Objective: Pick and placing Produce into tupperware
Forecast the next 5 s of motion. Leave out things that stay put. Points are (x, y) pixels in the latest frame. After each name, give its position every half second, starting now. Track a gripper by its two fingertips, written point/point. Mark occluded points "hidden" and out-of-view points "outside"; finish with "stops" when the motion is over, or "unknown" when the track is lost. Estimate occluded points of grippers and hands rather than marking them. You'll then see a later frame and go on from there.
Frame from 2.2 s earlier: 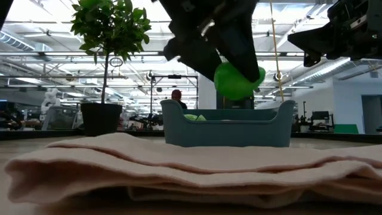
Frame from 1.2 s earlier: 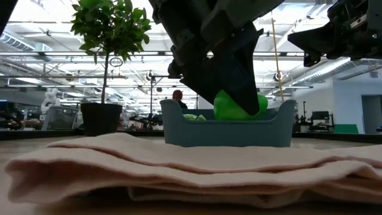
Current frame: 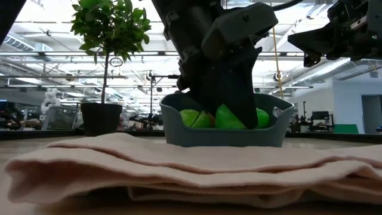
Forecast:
green bell pepper: (241, 119) (236, 119) (231, 119) (228, 119) (228, 121) (231, 125) stops
teal plastic bin: (226, 121) (222, 123) (218, 125) (216, 126) stops
light green cabbage: (193, 124) (191, 125) (188, 126) (186, 127) stops
robot's left gripper: (235, 128)/(253, 129) (229, 132)/(246, 128) (223, 127)/(237, 124) (222, 128)/(236, 124) (222, 129)/(235, 123) (221, 130)/(236, 122) (224, 106)/(238, 94) (216, 69)/(221, 63) (200, 81)/(200, 81) (191, 99)/(191, 99) (191, 110)/(191, 110)

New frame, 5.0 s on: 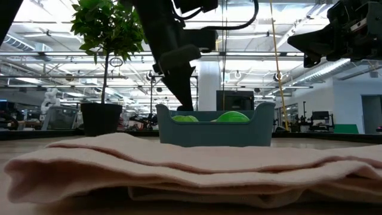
green bell pepper: (231, 125) (231, 125) (231, 125) (235, 125) (235, 125) (235, 125) (242, 125) stops
teal plastic bin: (215, 127) (215, 127) (215, 127) (218, 127) (218, 127) (218, 127) (223, 127) stops
robot's left gripper: (191, 110)/(191, 110) (191, 109)/(191, 109) (193, 116)/(193, 116) (191, 121)/(191, 121) (190, 121)/(190, 121) (188, 122)/(188, 122) (188, 121)/(188, 121) (192, 93)/(192, 93) outside outside outside
robot's right gripper: (288, 42)/(288, 42) (288, 42)/(288, 42) (288, 42)/(288, 42) (288, 43)/(288, 43) (288, 43)/(288, 43) (288, 43)/(288, 43) (288, 43)/(288, 43) (288, 43)/(288, 43) (288, 40)/(288, 40) (289, 37)/(289, 37) (292, 30)/(292, 30)

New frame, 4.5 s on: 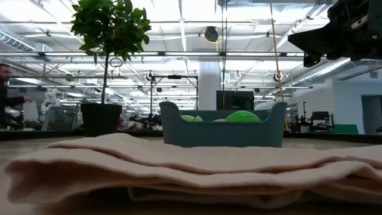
robot's right gripper: (289, 37)/(289, 37) (292, 30)/(292, 30) (292, 31)/(292, 31) (292, 35)/(292, 35) (292, 35)/(292, 35) (292, 35)/(292, 35) (292, 36)/(292, 36) (292, 39)/(292, 39) (292, 40)/(292, 40) (292, 44)/(292, 44) (292, 46)/(292, 46)

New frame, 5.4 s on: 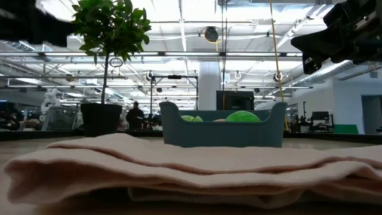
robot's left gripper: (79, 24)/(79, 24) (89, 66)/(89, 66) (95, 68)/(95, 68) (89, 59)/(89, 59) stops
robot's right gripper: (292, 44)/(292, 44) (289, 50)/(289, 50) (280, 49)/(280, 49) (288, 39)/(288, 39) (296, 33)/(296, 33) (297, 35)/(297, 35) stops

